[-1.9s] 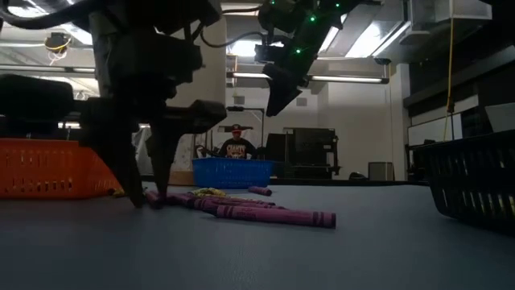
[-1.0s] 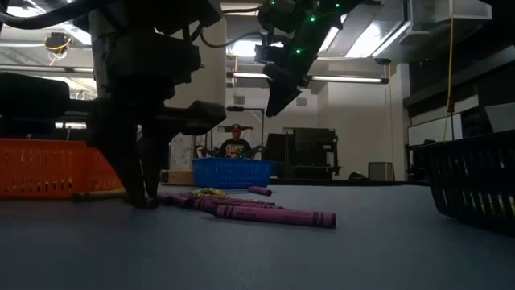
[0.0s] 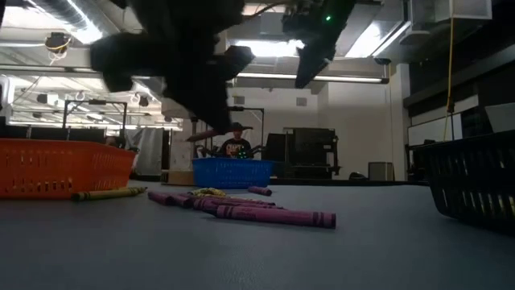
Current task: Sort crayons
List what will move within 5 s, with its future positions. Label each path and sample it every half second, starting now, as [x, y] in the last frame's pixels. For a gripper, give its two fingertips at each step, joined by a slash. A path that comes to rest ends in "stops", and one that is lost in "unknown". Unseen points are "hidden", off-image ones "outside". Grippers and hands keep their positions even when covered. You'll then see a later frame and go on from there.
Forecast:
purple crayon: [208, 134] [221, 134] [235, 134] hidden hidden hidden hidden hidden hidden hidden hidden
robot's left gripper: [229, 126]/[228, 127] [267, 118]/[267, 119] [254, 128]/[254, 128] [249, 130]/[250, 132] [250, 129]/[252, 132] [249, 104]/[248, 105] [216, 85]/[213, 83] [213, 80]/[210, 78] stops
robot's right gripper: [296, 88]/[299, 88] [329, 76]/[331, 77] [336, 74]/[338, 76] [335, 73]/[337, 76] [335, 73]/[338, 76] [319, 93]/[325, 96] [293, 127]/[301, 133] [267, 137]/[276, 141] [258, 169]/[267, 172] [259, 188]/[269, 189] [260, 192]/[270, 192]

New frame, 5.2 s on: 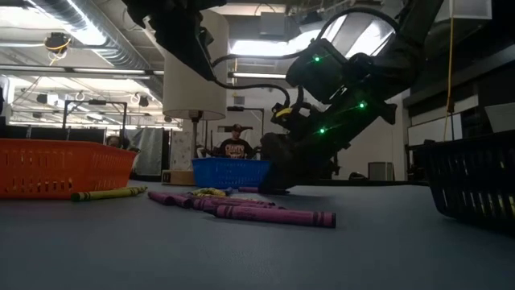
purple crayon: [262, 191] [263, 191] [260, 188] [235, 158] [228, 139] hidden hidden hidden hidden hidden hidden
robot's left gripper: [215, 79]/[212, 76] [215, 79]/[212, 76] [202, 84]/[198, 80] [169, 114]/[162, 111] [168, 142]/[161, 139] [193, 131]/[193, 128] [193, 136]/[198, 133] [202, 160]/[207, 158] [200, 178]/[206, 176] [201, 179]/[207, 178] [223, 158]/[228, 156]
robot's right gripper: [261, 193]/[270, 192] [262, 192]/[268, 192] [264, 192]/[266, 192] [231, 154]/[232, 154] [229, 133]/[231, 133] [232, 139]/[233, 139] stops

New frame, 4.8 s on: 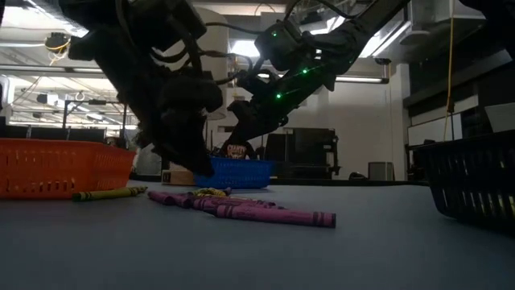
yellow crayon: [203, 193] [203, 193] [201, 193] [200, 193] [197, 192] [196, 192] [194, 192] [240, 156] [259, 114] [263, 111] [266, 108]
yellow crayon: [216, 192] [216, 192] [216, 192] [217, 192] [220, 193] [222, 193] [234, 193] stops
purple crayon: [225, 192] [225, 192] [225, 192] [225, 192] [227, 192] [229, 193] [242, 193] stops
robot's left gripper: [206, 174]/[212, 173] [220, 158]/[226, 157] [204, 172]/[210, 171] [199, 187]/[205, 187] [191, 201]/[197, 202] [192, 201]/[194, 202] [199, 194]/[199, 194] [245, 142]/[246, 142] [270, 111]/[271, 112] [275, 107]/[276, 107] [281, 100]/[281, 100]
robot's right gripper: [230, 141]/[236, 140] [233, 142]/[239, 140] [253, 141]/[258, 139] [259, 128]/[264, 126] [259, 129]/[264, 127] [268, 136]/[272, 134] [291, 126]/[294, 124] [294, 111]/[293, 118] [293, 104]/[294, 115] [294, 94]/[296, 107] [285, 88]/[287, 102]

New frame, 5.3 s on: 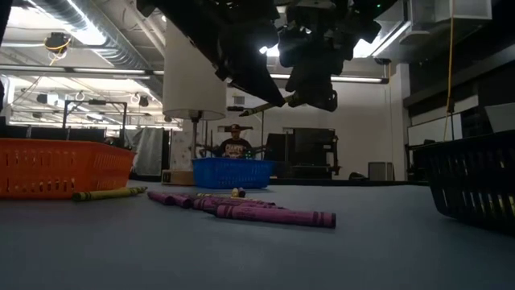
yellow crayon: [268, 106] [268, 107] [268, 108] [289, 114] [351, 123] [399, 117] hidden hidden hidden hidden hidden
robot's left gripper: [280, 100]/[281, 100] [280, 100]/[281, 100] [280, 100]/[281, 100] [281, 100]/[284, 100] [280, 97]/[284, 96] [280, 94]/[284, 93] [280, 94]/[284, 93] [280, 95]/[284, 94] [271, 104]/[277, 101] [253, 124]/[263, 120] [242, 165]/[254, 165]
robot's right gripper: [287, 90]/[290, 103] [288, 92]/[289, 102] [288, 94]/[289, 99] [293, 98]/[294, 101] [346, 112]/[346, 114] [437, 94]/[436, 97] [458, 47]/[455, 53] outside outside outside/[513, 64] [468, 61]/[440, 83]

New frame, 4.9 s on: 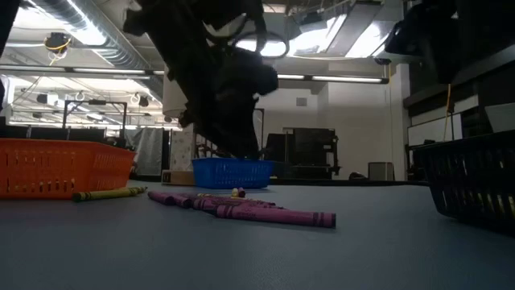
yellow crayon: [235, 193] [232, 193] [230, 193] [234, 193] [236, 193] [224, 171] [207, 134] [145, 108] hidden hidden hidden
purple crayon: [241, 193] [241, 193] [241, 193] [253, 193] [264, 193] stops
robot's left gripper: [245, 158]/[256, 157] [231, 186]/[243, 188] [222, 194]/[233, 197] [219, 197]/[224, 199] [217, 198]/[217, 199] [214, 189]/[214, 189] [198, 138]/[198, 138] [141, 108]/[141, 108] [83, 105]/[83, 105] [81, 102]/[82, 102] [98, 100]/[100, 100]
robot's right gripper: [480, 57]/[449, 82] [452, 55]/[426, 78] [445, 49]/[420, 74] [445, 49]/[420, 74] [445, 49]/[420, 74] [418, 60]/[399, 79] [401, 58]/[385, 76] [329, 52]/[328, 63] [301, 51]/[306, 58] [284, 73]/[293, 77] [256, 125]/[269, 126]

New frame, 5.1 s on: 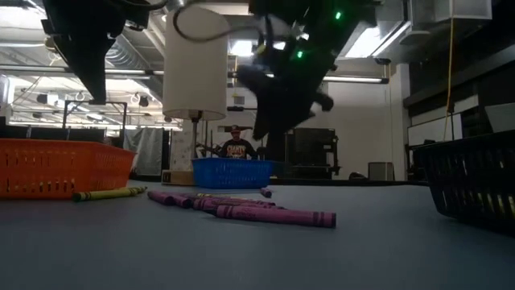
purple crayon: [266, 193] [266, 193] [266, 193] [266, 192] [264, 191] [252, 177] [233, 145] [232, 131] [235, 136] hidden hidden
robot's right gripper: [256, 137]/[270, 138] [256, 171]/[271, 170] [252, 188]/[268, 187] [255, 195]/[265, 194] [259, 194]/[260, 194] [252, 181]/[254, 181] [220, 133]/[222, 133] [228, 133]/[230, 132] [230, 136]/[231, 136] stops

